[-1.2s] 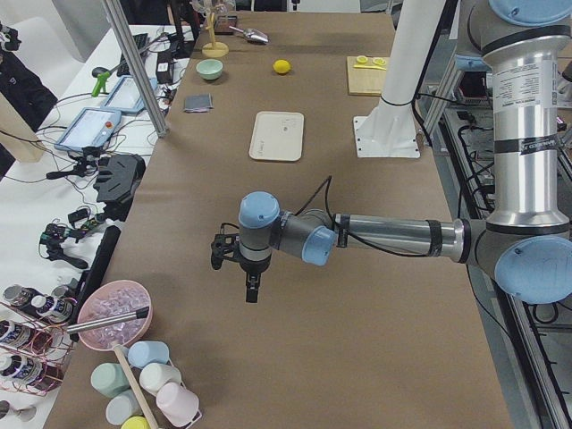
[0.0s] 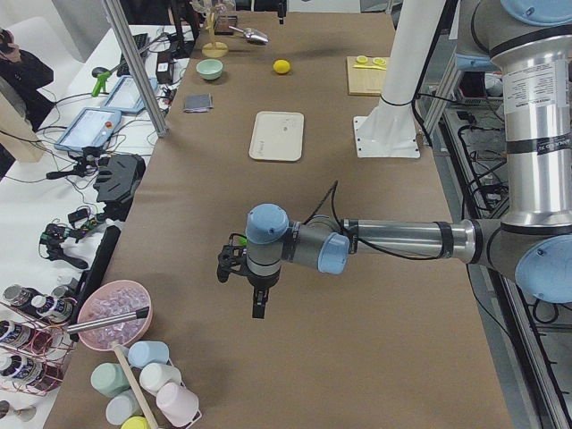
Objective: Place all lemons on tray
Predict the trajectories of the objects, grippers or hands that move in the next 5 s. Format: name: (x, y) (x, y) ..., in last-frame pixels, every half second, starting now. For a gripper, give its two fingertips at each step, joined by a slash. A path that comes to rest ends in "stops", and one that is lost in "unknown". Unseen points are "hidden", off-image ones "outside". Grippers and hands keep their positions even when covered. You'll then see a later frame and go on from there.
yellow lemon: (282, 66) (282, 66) (282, 66) (282, 66) (282, 66) (282, 66) (282, 66) (277, 69) (273, 72) (273, 88) (273, 103)
left gripper: (258, 318)/(259, 313) (254, 313)/(254, 308) (249, 308)/(250, 303) (239, 288)/(239, 282) (223, 252)/(224, 245) (222, 248)/(224, 239) (224, 249)/(227, 238) (230, 249)/(233, 237) (237, 249)/(240, 236) (243, 248)/(246, 234) (249, 245)/(252, 231)
right gripper: (282, 24)/(282, 21) (278, 37)/(278, 35) (274, 51)/(274, 48) (274, 61)/(274, 57) (279, 68)/(279, 61) (281, 70)/(281, 62) (282, 71)/(281, 63) (279, 74)/(278, 66) (275, 76)/(273, 69) (277, 91)/(273, 84) (278, 106)/(272, 99)

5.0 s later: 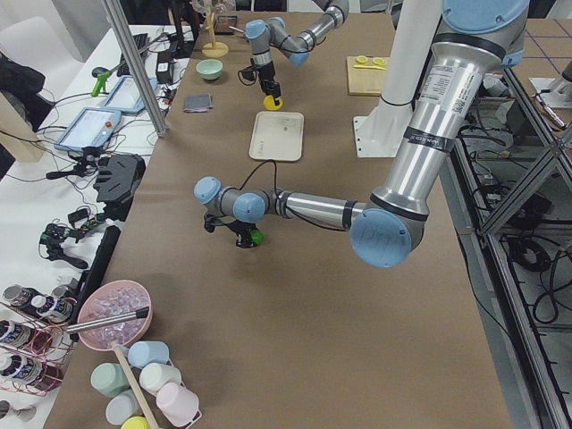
yellow lemon: (273, 103) (274, 108) (276, 113) (277, 117) (277, 117) (277, 117) hidden hidden hidden (277, 117) (277, 117)
green lemon: (253, 237) (255, 211) (257, 184) (259, 164) hidden hidden (277, 142) hidden hidden hidden hidden
left gripper: (249, 247)/(252, 232) (252, 220)/(254, 206) (254, 194)/(257, 180) (258, 169)/(260, 156) (267, 153)/(268, 141) (273, 143)/(274, 132) (273, 146)/(274, 135) (260, 166)/(260, 156) (239, 195)/(238, 186) (218, 223)/(216, 217) (222, 275)/(220, 269)
right gripper: (278, 105)/(272, 98) (280, 108)/(272, 102) (282, 110)/(272, 105) (282, 108)/(271, 104) (275, 90)/(266, 87) (271, 74)/(264, 70) (272, 59)/(267, 55) (273, 44)/(270, 41) (275, 30)/(272, 28) (277, 16)/(275, 14) outside

